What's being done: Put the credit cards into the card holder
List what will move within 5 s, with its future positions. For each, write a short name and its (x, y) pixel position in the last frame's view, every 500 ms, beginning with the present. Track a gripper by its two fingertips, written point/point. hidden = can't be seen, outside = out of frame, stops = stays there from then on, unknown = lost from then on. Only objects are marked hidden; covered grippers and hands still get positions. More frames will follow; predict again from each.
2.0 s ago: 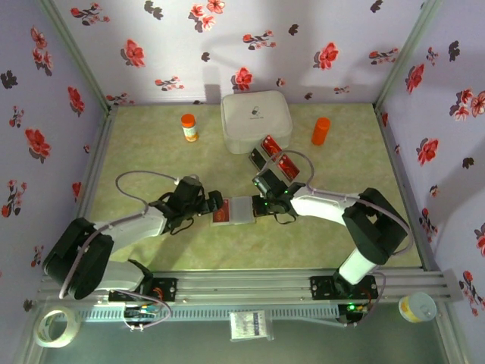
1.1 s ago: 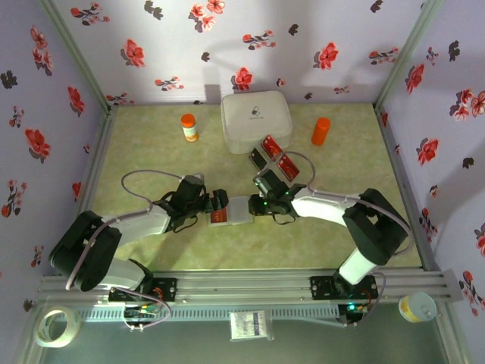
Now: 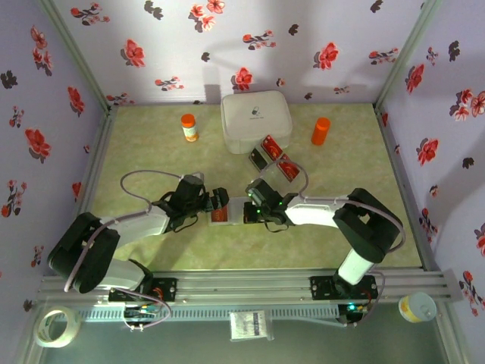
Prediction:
robot's left gripper: (203, 202)/(225, 195) (206, 204)/(227, 197) (212, 202)/(232, 195) (213, 199)/(233, 192) (212, 199)/(232, 192) (212, 198)/(232, 191) (225, 198)/(245, 192) (232, 199)/(251, 193) (236, 203)/(255, 197) (229, 196)/(248, 190) (204, 180)/(223, 170)
robot's right gripper: (247, 214)/(248, 214) (247, 213)/(247, 213) (246, 213)/(247, 213) (254, 200)/(255, 200) (252, 203)/(261, 203) (257, 205)/(257, 205) (252, 204)/(252, 204) (256, 202)/(263, 203) (270, 202)/(276, 203) (253, 203)/(254, 203) (235, 205)/(235, 205)

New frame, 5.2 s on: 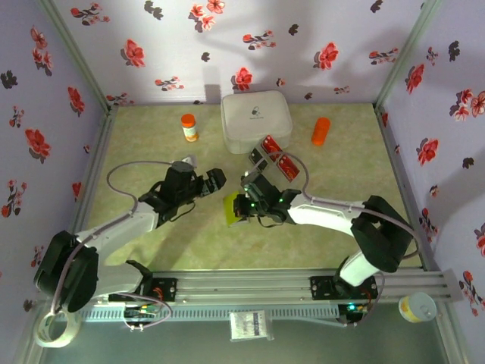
robot's left gripper: (202, 185)/(222, 176) (201, 201)/(226, 198) (208, 207)/(233, 207) stops
robot's right gripper: (236, 206)/(236, 206) (242, 215)/(243, 215) (242, 215)/(242, 215) (248, 207)/(249, 207) (252, 201)/(258, 201) (246, 202)/(253, 202) (251, 204)/(251, 204) (252, 203)/(253, 203) (248, 203)/(248, 203) (243, 204)/(244, 204) (243, 207)/(243, 207)

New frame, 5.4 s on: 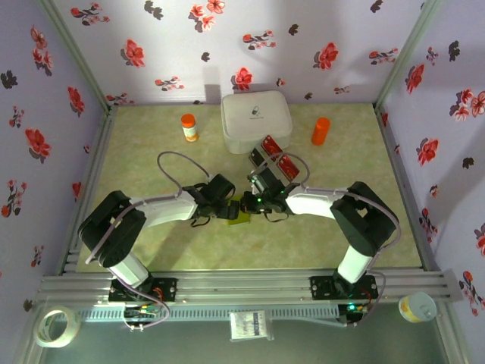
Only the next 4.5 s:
robot's left gripper: (207, 206)/(232, 209) (202, 207)/(228, 208) (203, 207)/(228, 208) (203, 208)/(228, 208) (202, 207)/(227, 207) (192, 181)/(219, 180) (153, 175)/(182, 172) (107, 175)/(136, 166) (124, 175)/(151, 170) (127, 170)/(154, 167)
robot's right gripper: (242, 207)/(243, 207) (242, 208)/(243, 208) (242, 208)/(242, 208) (242, 209)/(242, 209) (241, 211)/(247, 211) (265, 176)/(284, 180) (320, 170)/(346, 182) (350, 165)/(374, 180) (344, 165)/(369, 177) (333, 168)/(358, 176)

